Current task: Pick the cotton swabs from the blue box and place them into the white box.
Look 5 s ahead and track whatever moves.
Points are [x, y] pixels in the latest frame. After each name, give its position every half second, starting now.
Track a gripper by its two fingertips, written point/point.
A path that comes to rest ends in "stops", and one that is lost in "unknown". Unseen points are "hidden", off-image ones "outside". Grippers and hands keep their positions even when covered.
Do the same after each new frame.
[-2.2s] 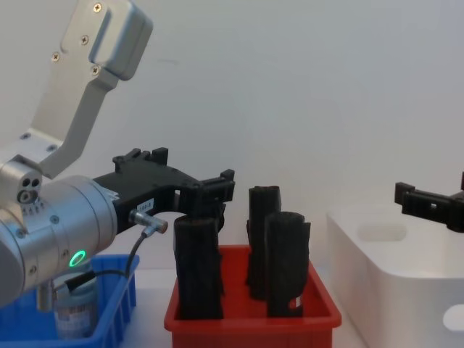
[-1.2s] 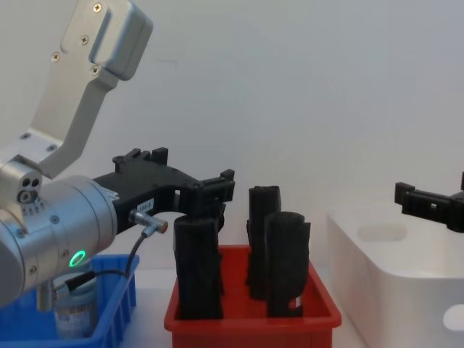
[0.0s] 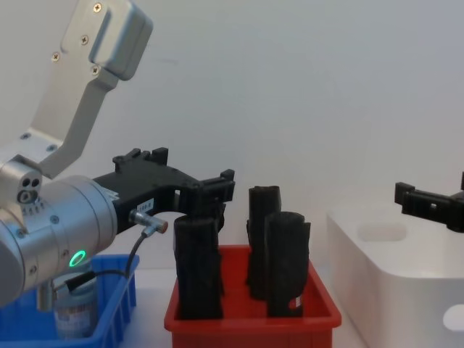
right gripper: [400, 192]/[463, 181] [400, 192]/[463, 181] [396, 194]/[458, 182] [376, 205]/[431, 190] [356, 215]/[403, 197] [332, 227]/[374, 208] [305, 237]/[346, 219] [281, 235]/[323, 215] [261, 234]/[305, 212] [258, 237]/[302, 215] [255, 240]/[299, 218]

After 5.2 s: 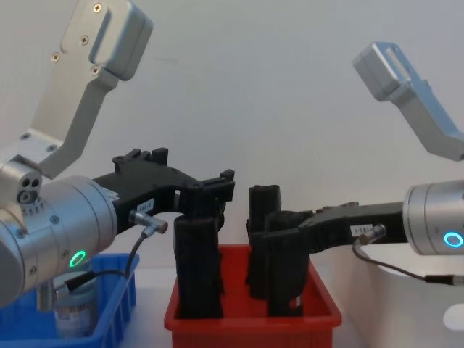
black bag roll: [286, 264] [286, 264] [283, 264] [301, 207] [320, 150] [346, 94] [390, 83] [400, 146] [400, 263] [416, 294] [415, 300]
left gripper: [161, 155]/[228, 178] [161, 155]/[228, 178] [161, 155]/[228, 178] [161, 155]/[228, 178] [161, 155]/[228, 178] [161, 155]/[228, 178] [161, 155]/[228, 178] [161, 155]/[228, 178] [153, 152]/[221, 175] [101, 138]/[174, 162] [20, 136]/[102, 158]
right gripper: [254, 241]/[298, 220] [257, 245]/[291, 228] [263, 244]/[286, 231] [289, 181]/[310, 169] [314, 118]/[335, 108] [342, 55]/[365, 46] [379, 46]/[406, 38] [387, 100]/[416, 93] [373, 156]/[413, 146] [365, 177]/[413, 166] [364, 183]/[412, 172]

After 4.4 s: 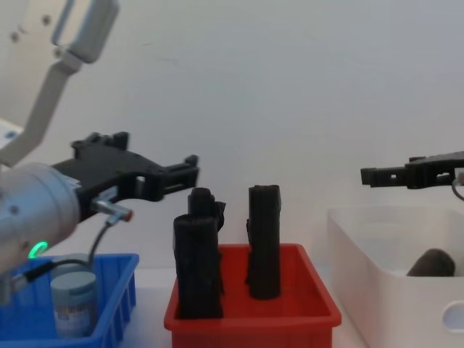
left gripper: [121, 139]/[192, 163] [20, 133]/[102, 155] [22, 148]/[102, 167] [48, 175]/[120, 191] [86, 211]/[148, 225] [79, 229]/[140, 241] [57, 238]/[120, 248] [44, 253]/[108, 260] [41, 266]/[103, 272] [44, 275]/[104, 280] [47, 281]/[102, 285]
right gripper: [365, 176]/[413, 165] [364, 183]/[412, 172] stops

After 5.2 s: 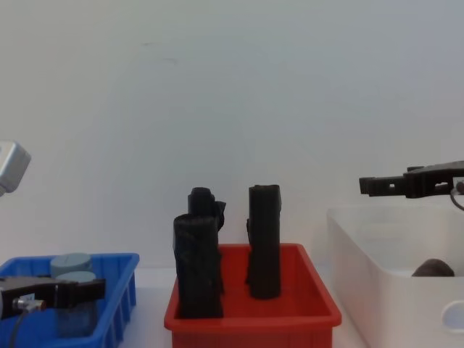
cotton swab jar with blue lid: [75, 305] [70, 303] [81, 278] [113, 195] [159, 102] [195, 47] [207, 33] [182, 62] [191, 89] [202, 108] [212, 113]
left gripper: [47, 283]/[99, 287] [54, 281]/[94, 284] [65, 253]/[104, 257] [98, 171]/[138, 177] [144, 77]/[184, 85] [181, 21]/[221, 28] [196, 6]/[236, 13] [170, 36]/[211, 44] [179, 63]/[219, 70] [190, 81]/[229, 88] [200, 88]/[238, 94]
right gripper: [363, 186]/[411, 175] [363, 186]/[411, 175] [361, 185]/[409, 173] [351, 180]/[397, 167] [320, 170]/[363, 154] [265, 156]/[308, 133] [216, 145]/[260, 115] [214, 149]/[260, 121] [207, 147]/[254, 122] [201, 144]/[248, 120] [193, 148]/[241, 124]

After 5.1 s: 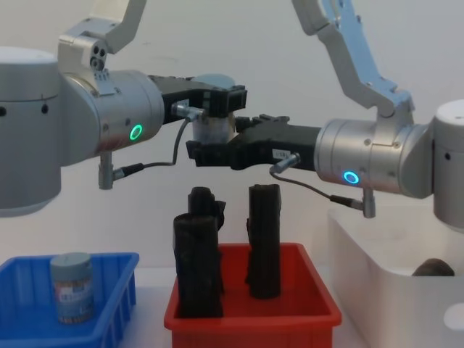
cotton swab jar with blue lid: [214, 114] [217, 118] [214, 118] [213, 116] [213, 116] [213, 116] [213, 116] [215, 115] [223, 115] [255, 122] [308, 130]
left gripper: [202, 88]/[240, 95] [206, 93]/[244, 99] [203, 93]/[241, 101] [202, 93]/[239, 100] [202, 93]/[239, 100] [202, 93]/[239, 100] [202, 93]/[239, 100] [195, 92]/[242, 101] [182, 91]/[246, 104] stops
right gripper: [191, 149]/[239, 125] [187, 147]/[233, 123] [189, 144]/[225, 126] [191, 142]/[223, 127] [191, 142]/[223, 128] [191, 142]/[223, 128] [191, 142]/[223, 128] [193, 141]/[225, 127] [203, 141]/[234, 126] [237, 145]/[269, 132] [291, 152]/[326, 139]

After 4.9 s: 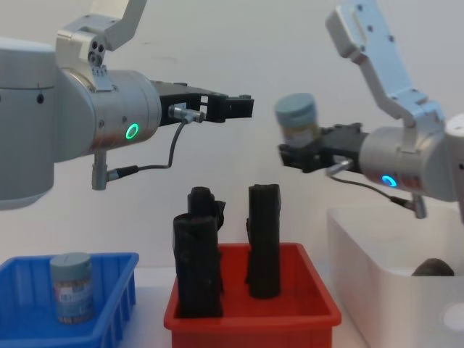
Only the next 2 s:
cotton swab jar with blue lid: [299, 129] [343, 133] [383, 266] [390, 270] [390, 270]
right gripper: [283, 152]/[317, 138] [326, 155]/[361, 141] [326, 158]/[376, 137] [326, 159]/[379, 136] [327, 159]/[380, 137]

